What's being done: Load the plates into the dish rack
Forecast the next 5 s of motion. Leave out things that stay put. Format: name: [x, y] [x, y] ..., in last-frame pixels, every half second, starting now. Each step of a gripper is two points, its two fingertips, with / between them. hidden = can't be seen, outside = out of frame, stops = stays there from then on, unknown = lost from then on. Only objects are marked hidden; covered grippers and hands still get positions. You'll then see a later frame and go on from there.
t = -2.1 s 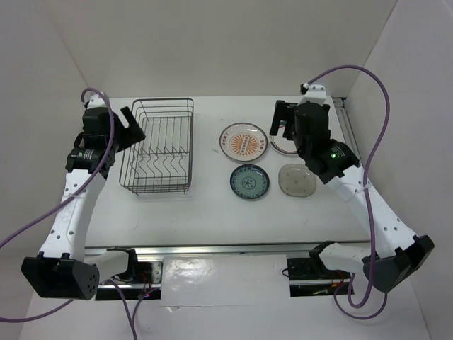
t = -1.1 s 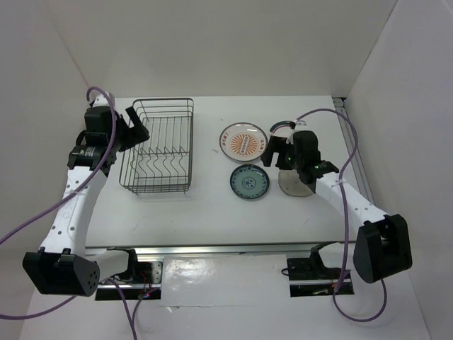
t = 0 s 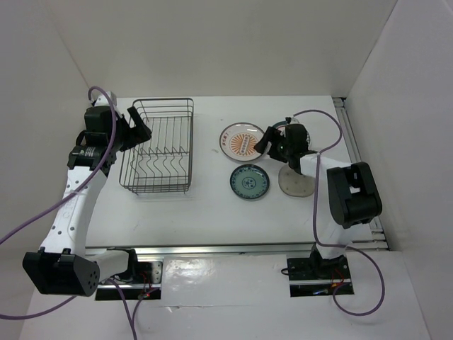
orange sunburst plate: [243, 142] [243, 142] [239, 140] [236, 136] [231, 117] [195, 137] [190, 142] [171, 139] [129, 129] [116, 124] [128, 134]
robot's left gripper: [126, 139]/[149, 130] [126, 139]/[149, 130] [126, 139]/[149, 130] [126, 139]/[149, 130] [145, 135]/[166, 130] [153, 136]/[172, 133] [163, 135]/[166, 134] [152, 135]/[152, 134] [103, 134]/[104, 134] [92, 120]/[93, 120] [107, 129]/[108, 129]
robot's right gripper: [255, 147]/[271, 153] [253, 149]/[267, 155] [257, 149]/[259, 150] [256, 145]/[256, 145] [257, 117]/[257, 117] [221, 132]/[221, 132] [215, 136]/[215, 136] [209, 135]/[219, 132] [221, 130]/[233, 127] [227, 134]/[239, 132] [227, 136]/[239, 135]

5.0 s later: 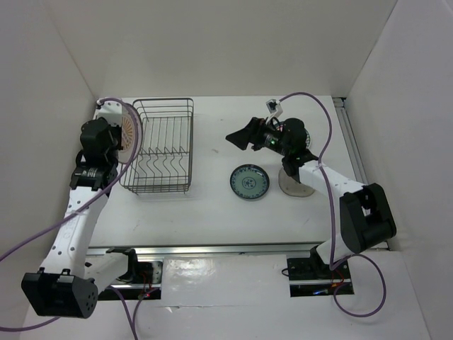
orange sunburst plate: [127, 134] [135, 142] [138, 145] [142, 153] stops
white plate with green and red rim: [290, 137] [290, 137] [290, 137] [290, 137] [290, 137] [290, 137] [290, 137] [289, 137] [285, 136] [271, 119] [230, 121]
robot's left gripper: [106, 128]/[108, 129] [113, 136]/[114, 136] [116, 136]/[117, 136] [121, 137]/[127, 137] [110, 128]/[138, 126] [164, 126]/[181, 131] [175, 130]/[188, 136] [176, 132]/[188, 137] [177, 134]/[189, 138] [182, 136]/[193, 139] [184, 136]/[194, 138]
robot's right gripper: [227, 136]/[239, 135] [229, 136]/[241, 135] [230, 137]/[243, 136] [231, 136]/[244, 135] [242, 132]/[259, 135] [292, 134]/[311, 146] [304, 148]/[317, 162] [303, 136]/[311, 145] [303, 140]/[303, 140] [296, 125]/[296, 125] [239, 120]/[239, 120]

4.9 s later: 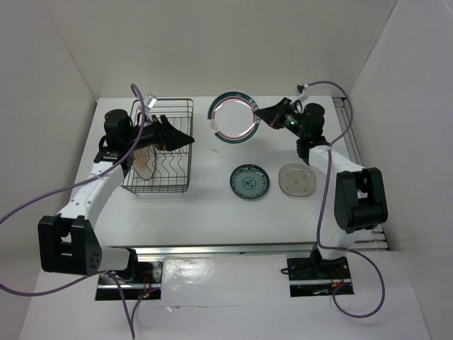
white plate with green and red rim: [234, 118] [219, 130] [207, 138] [196, 137] [140, 112] [140, 125] [146, 134] [148, 141] [152, 146] [157, 155] [158, 155]
robot's left gripper: [184, 136]/[194, 139] [182, 136]/[192, 137] [183, 137]/[191, 138] [181, 137]/[181, 137] [125, 115]/[125, 115] [125, 126]/[125, 126] [135, 134]/[135, 134] [135, 140]/[135, 140] [139, 144]/[139, 144] [142, 147]/[147, 147] [138, 134]/[164, 136]
robot's right gripper: [256, 112]/[256, 112] [235, 124]/[235, 124] [228, 126]/[228, 126] [217, 132]/[228, 129] [222, 140]/[237, 138] [229, 147]/[243, 145] [235, 150]/[248, 148] [238, 148]/[251, 145] [239, 146]/[252, 144] [240, 146]/[253, 143] [245, 146]/[261, 147]

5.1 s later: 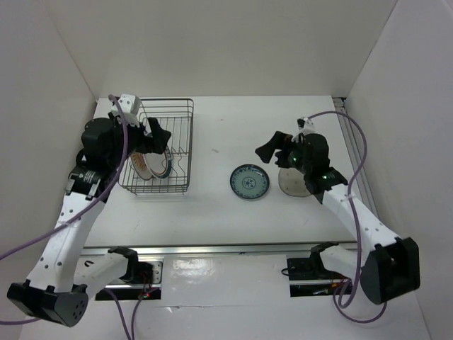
blue patterned plate: [249, 181] [249, 181] [249, 181] [246, 182] [234, 185] [234, 184] [230, 166] [218, 157] [202, 150] [186, 140] [154, 132]
robot's left gripper: [146, 127]/[171, 132] [191, 140]/[203, 146] [182, 136]/[195, 141] [180, 135]/[193, 139] [179, 137]/[193, 140] [178, 137]/[192, 139] [180, 137]/[193, 139] [183, 139]/[195, 141] [190, 142]/[192, 142] [181, 138]/[182, 138] [135, 127]/[137, 127]
robot's right gripper: [256, 150]/[275, 153] [265, 183]/[284, 189] [256, 198]/[275, 204] [250, 189]/[267, 196] [253, 189]/[253, 189] [252, 186]/[252, 186] [256, 165]/[256, 166] [238, 156]/[238, 156] [228, 149]/[228, 149] [220, 147]/[233, 146] [229, 151]/[245, 149]

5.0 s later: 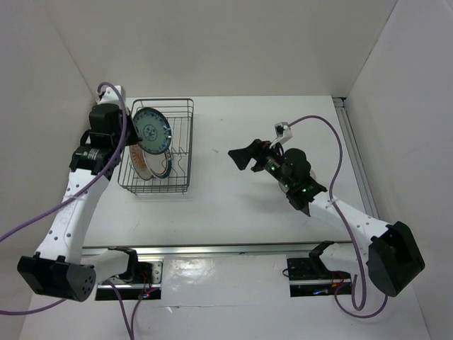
blue patterned plate: [151, 131] [150, 130] [153, 136] [156, 143] [161, 150] [168, 157] stops
smoky glass plate: [297, 180] [297, 180] [297, 180] [297, 180] [297, 180] [297, 180] [297, 180] [297, 180] [297, 180] [292, 181] [283, 179]
robot's left gripper: [134, 128]/[136, 128] [133, 125]/[135, 125] [142, 129]/[144, 129] [139, 132]/[141, 132] [148, 139]/[149, 139] [148, 141]/[159, 143] [144, 135]/[171, 137] [152, 136]/[178, 138] stops
robot's right gripper: [229, 151]/[246, 149] [237, 155]/[255, 152] [244, 158]/[260, 155] [245, 159]/[260, 156] [247, 159]/[261, 156] [249, 158]/[263, 156] [283, 153]/[303, 164] [298, 178]/[315, 195] [298, 187]/[313, 202] [301, 191]/[308, 199] [304, 193]/[304, 193]

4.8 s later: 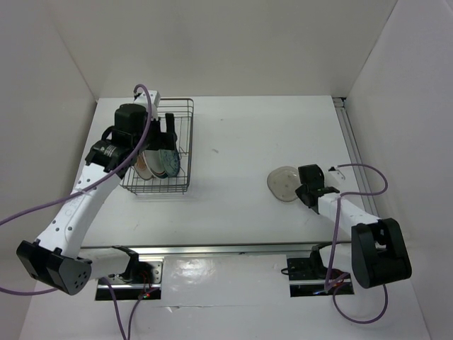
smoky glass plate: [286, 183] [280, 174] [250, 171] [227, 162] [218, 153] [202, 141] [172, 137] [165, 133] [170, 141] [176, 146] [180, 151]
robot's left gripper: [150, 134]/[176, 136] [163, 138]/[186, 142] [187, 144]/[205, 148] [195, 147]/[208, 150] [199, 148]/[204, 149] [189, 143]/[190, 143] [151, 134]/[152, 134] [150, 130]/[151, 130] [148, 138]/[149, 138] [155, 142]/[156, 142] [160, 146]/[161, 146]
robot's right gripper: [304, 194]/[305, 195] [299, 188]/[299, 188] [271, 168]/[271, 168] [241, 156]/[241, 156] [238, 146]/[238, 146] [228, 148]/[246, 148] [232, 153]/[251, 153] [243, 154]/[261, 156] [250, 154]/[267, 157] [253, 156]/[269, 159] [255, 156]/[271, 159]

